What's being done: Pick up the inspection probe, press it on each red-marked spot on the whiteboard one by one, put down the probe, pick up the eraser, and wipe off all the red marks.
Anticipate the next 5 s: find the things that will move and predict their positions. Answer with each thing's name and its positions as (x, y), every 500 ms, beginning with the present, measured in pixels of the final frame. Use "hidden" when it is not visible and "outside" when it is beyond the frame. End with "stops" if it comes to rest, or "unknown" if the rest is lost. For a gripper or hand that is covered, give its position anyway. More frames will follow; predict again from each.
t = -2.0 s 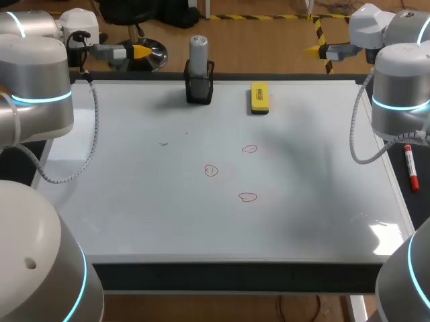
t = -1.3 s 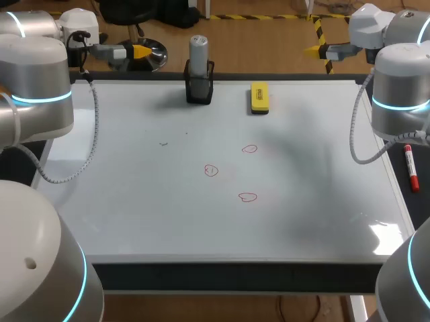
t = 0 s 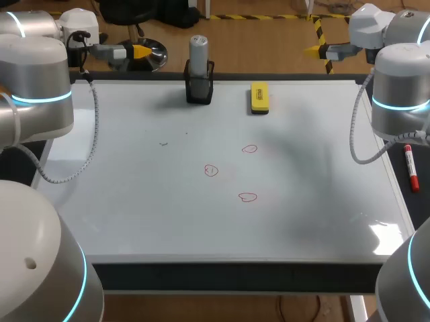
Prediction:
robot's left gripper: (126, 42) (126, 42) (134, 40) (153, 36) (178, 36) (195, 45) (205, 52) (211, 55) (212, 58) stops

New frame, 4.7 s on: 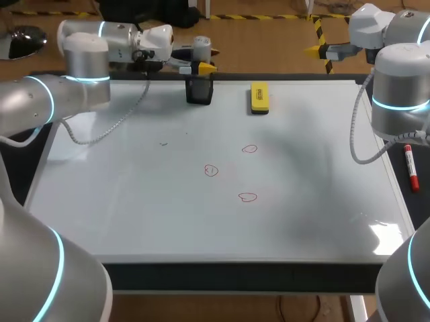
grey cylindrical inspection probe: (201, 68) (201, 66) (200, 65) (200, 58) (198, 42) (188, 31) (167, 37) (146, 52) (134, 64) (126, 73) (123, 77)
robot's left gripper: (213, 59) (212, 60) (211, 59) (211, 48) (210, 30) (199, 17) (177, 23) (156, 39) (140, 51) (130, 60) (130, 62)

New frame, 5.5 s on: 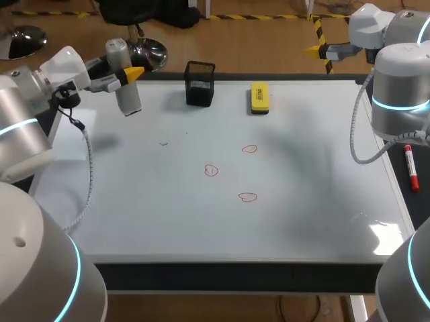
robot's right gripper: (326, 36) (326, 36) (311, 35) (286, 33) (270, 45) (268, 55) (271, 62) (269, 70) (266, 78) (259, 83) (259, 89)

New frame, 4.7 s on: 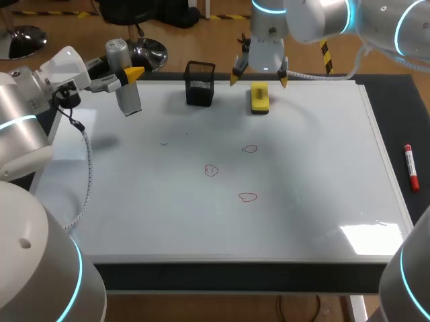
yellow whiteboard eraser: (259, 98) (259, 98) (259, 98) (259, 98) (259, 98) (266, 87) (273, 73) (290, 62) (307, 57) (322, 61) (336, 68)
robot's right gripper: (259, 86) (258, 90) (255, 94) (256, 96) (258, 97) (264, 89) (276, 70) (292, 57) (310, 55) (331, 60) (346, 67)

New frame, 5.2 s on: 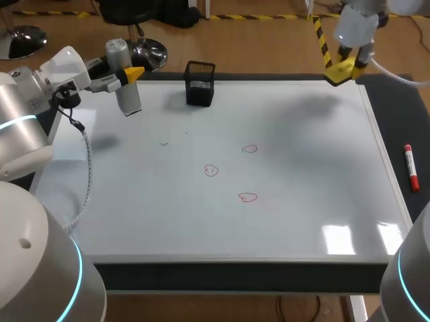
grey cylindrical inspection probe: (124, 77) (124, 77) (124, 77) (132, 80) (158, 88) (186, 101) (201, 118) (207, 128) (210, 135) (210, 140) (210, 142)
robot's left gripper: (130, 61) (130, 61) (130, 61) (135, 62) (164, 73) (199, 83) (211, 107) (220, 116) (221, 124) (220, 129) (220, 130)

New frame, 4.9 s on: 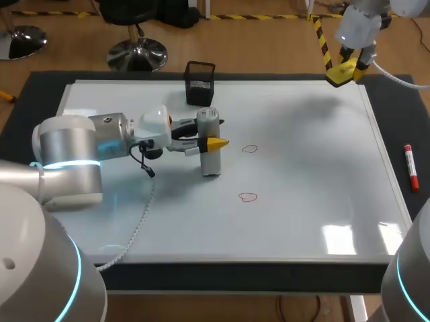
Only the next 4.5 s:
grey cylindrical inspection probe: (210, 142) (210, 142) (202, 126) (180, 101) (153, 89) (148, 87) (142, 85) (138, 84) stops
yellow whiteboard eraser: (343, 72) (343, 72) (343, 72) (343, 72) (343, 72) (343, 72) (343, 72) (338, 75) (311, 86) (284, 96)
robot's left gripper: (220, 130) (220, 131) (213, 114) (189, 88) (160, 74) (147, 70) stops
robot's right gripper: (350, 72) (350, 72) (350, 72) (350, 72) (350, 72) (350, 72) (350, 72) (350, 72) (330, 78) (288, 92)

